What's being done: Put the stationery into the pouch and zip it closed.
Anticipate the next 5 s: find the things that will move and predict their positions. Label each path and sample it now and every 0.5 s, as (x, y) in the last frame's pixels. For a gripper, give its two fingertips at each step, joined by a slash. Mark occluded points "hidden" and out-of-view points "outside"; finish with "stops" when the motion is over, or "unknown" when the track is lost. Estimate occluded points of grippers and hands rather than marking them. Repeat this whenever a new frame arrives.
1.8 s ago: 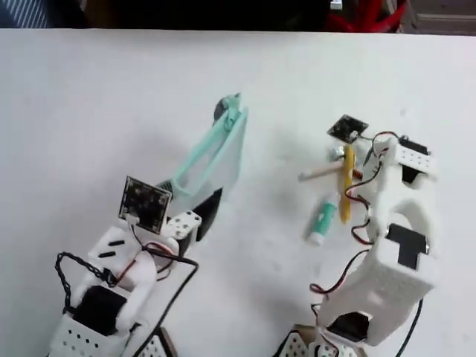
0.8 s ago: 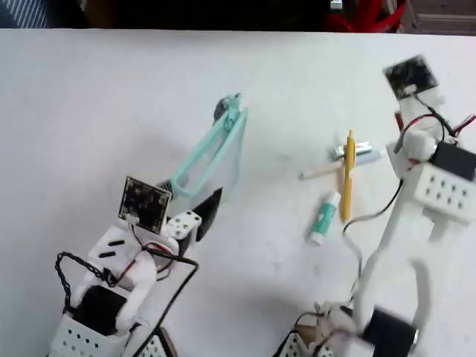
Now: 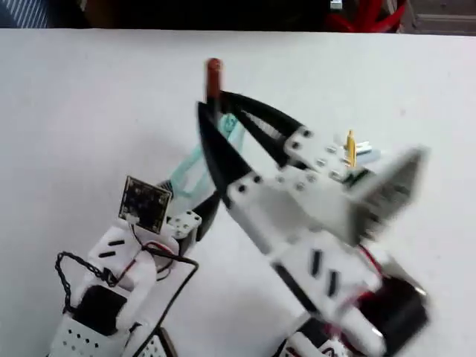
red and black pen: (213, 100) (189, 121) (203, 156) hidden hidden hidden hidden hidden hidden hidden hidden
yellow pen: (348, 176) (348, 176) (348, 176) hidden (348, 176) (348, 176) (347, 176) (349, 176) (329, 139) (271, 115) (216, 97)
right gripper: (199, 102)/(221, 91) (176, 116)/(189, 109) (186, 134)/(235, 105) (317, 113)/(372, 112) (345, 137)/(386, 139) (341, 152)/(371, 152) (342, 154)/(358, 154) (346, 153)/(357, 153) (325, 104)/(339, 103) (264, 79)/(284, 75) (208, 64)/(232, 56)

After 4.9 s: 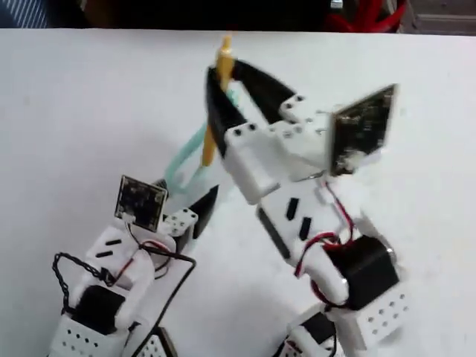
teal mesh zipper pouch: (207, 162) (207, 162) (207, 162) (211, 164) (216, 167) (214, 165) (207, 161) stops
yellow pen: (217, 100) (212, 86) (198, 119) hidden hidden hidden hidden hidden hidden hidden hidden
pale pink and blue pen: (341, 164) (341, 164) (341, 164) (341, 164) (341, 164) (341, 164) (341, 164) (341, 164) (340, 132) (339, 99) (274, 93)
left gripper: (170, 177)/(219, 185) (170, 177)/(219, 185) (170, 177)/(219, 186) (176, 179)/(221, 190) (182, 181)/(223, 194) (180, 180)/(219, 191) (172, 176)/(212, 182) (169, 175)/(208, 179) (169, 176)/(212, 181) (168, 177)/(216, 184) (168, 177)/(217, 184)
right gripper: (209, 67)/(234, 60) (205, 50)/(228, 42) (186, 91)/(206, 85) (248, 106)/(276, 102) (313, 115)/(350, 115) (335, 138)/(369, 131) (329, 170)/(353, 149) (318, 178)/(329, 160) (317, 137)/(332, 121) (316, 95)/(335, 82) (251, 82)/(272, 70)

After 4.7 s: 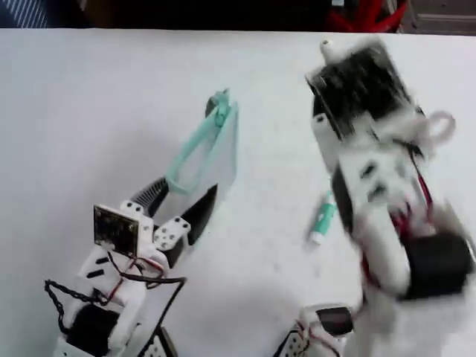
pale pink and blue pen: (339, 86) (230, 97) (182, 118) hidden hidden hidden hidden hidden hidden hidden hidden
left gripper: (168, 177)/(217, 184) (168, 177)/(217, 184) (168, 177)/(217, 184) (173, 175)/(217, 184) (170, 177)/(217, 185) (166, 177)/(212, 182) (163, 177)/(207, 179) (160, 176)/(203, 175) (161, 177)/(203, 176) (163, 178)/(206, 177) (165, 178)/(211, 180)
right gripper: (316, 79)/(336, 67) (208, 84)/(229, 73) (161, 104)/(180, 94) (186, 125)/(218, 105) (196, 127)/(232, 105) (235, 132)/(267, 110) (282, 139)/(310, 117) (329, 147)/(353, 124) (341, 151)/(358, 131) (345, 154)/(354, 138) (330, 121)/(339, 107)

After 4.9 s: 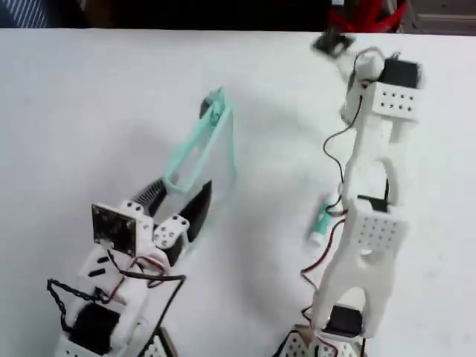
silver pencil lead case: hidden hidden (179, 141) (191, 134) (189, 137) hidden hidden hidden hidden hidden hidden
green and white glue stick: (324, 218) hidden hidden (324, 218) (324, 218) hidden (324, 218) (324, 218) (324, 218) (327, 208) (290, 152)
left gripper: (164, 178)/(211, 180) (165, 178)/(211, 180) (166, 178)/(211, 181) (168, 177)/(211, 182) (166, 178)/(211, 183) (163, 179)/(204, 179) (161, 180)/(198, 176) (161, 180)/(199, 176) (161, 180)/(199, 176) (168, 181)/(209, 183) (170, 181)/(213, 185)
right gripper: (353, 119)/(360, 106) (241, 131)/(255, 114) (156, 137)/(176, 120) (175, 129)/(197, 116) (183, 132)/(210, 111) (264, 136)/(288, 123) (334, 179)/(361, 172) (322, 202)/(350, 197) (319, 201)/(344, 202) (320, 186)/(340, 189) (273, 136)/(298, 125)

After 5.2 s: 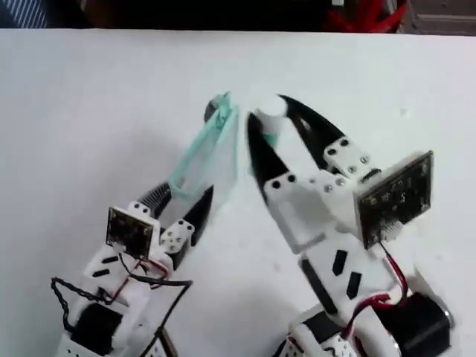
teal mesh zipper pouch: (205, 164) (206, 165) (208, 167) (209, 167) (209, 167) (211, 169) (219, 176) (212, 170) (213, 167) (212, 165) (211, 164)
green and white glue stick: (271, 125) (194, 99) (207, 114) (199, 107) (194, 103) (196, 107) (205, 141) (206, 160) (208, 161) hidden hidden
left gripper: (170, 181)/(213, 185) (171, 182)/(214, 186) (174, 183)/(216, 188) (176, 182)/(217, 190) (177, 182)/(218, 192) (177, 187)/(219, 198) (184, 187)/(220, 205) (179, 184)/(211, 195) (181, 181)/(211, 193) (179, 182)/(212, 188) (177, 183)/(212, 185)
right gripper: (250, 112)/(278, 94) (170, 86)/(196, 66) (184, 101)/(210, 83) (177, 93)/(201, 78) (173, 87)/(194, 74) (176, 92)/(199, 81) (185, 129)/(207, 114) (186, 154)/(206, 135) (189, 155)/(208, 137) (222, 127)/(257, 116) (230, 106)/(270, 99)

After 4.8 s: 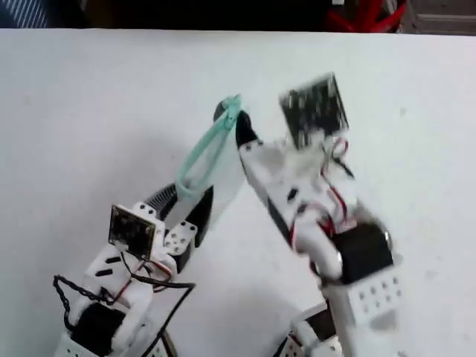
teal mesh zipper pouch: (211, 164) (210, 164) (210, 164) (209, 164) (207, 164) (202, 164) (200, 164) (200, 164) (201, 164) (202, 165) (206, 174)
left gripper: (178, 183)/(213, 185) (176, 183)/(210, 185) (175, 183)/(209, 186) (175, 183)/(208, 186) (172, 183)/(206, 186) (165, 183)/(198, 184) (161, 183)/(195, 183) (161, 183)/(196, 182) (161, 183)/(197, 182) (161, 183)/(197, 180) (155, 181)/(194, 181)
right gripper: (242, 110)/(286, 103) (213, 100)/(245, 93) (205, 112)/(229, 105) (198, 123)/(214, 117) (188, 137)/(196, 131) (166, 161)/(175, 155) (154, 172)/(164, 164) (150, 175)/(162, 164) (176, 162)/(187, 133) (210, 140)/(212, 88) (204, 144)/(200, 103)

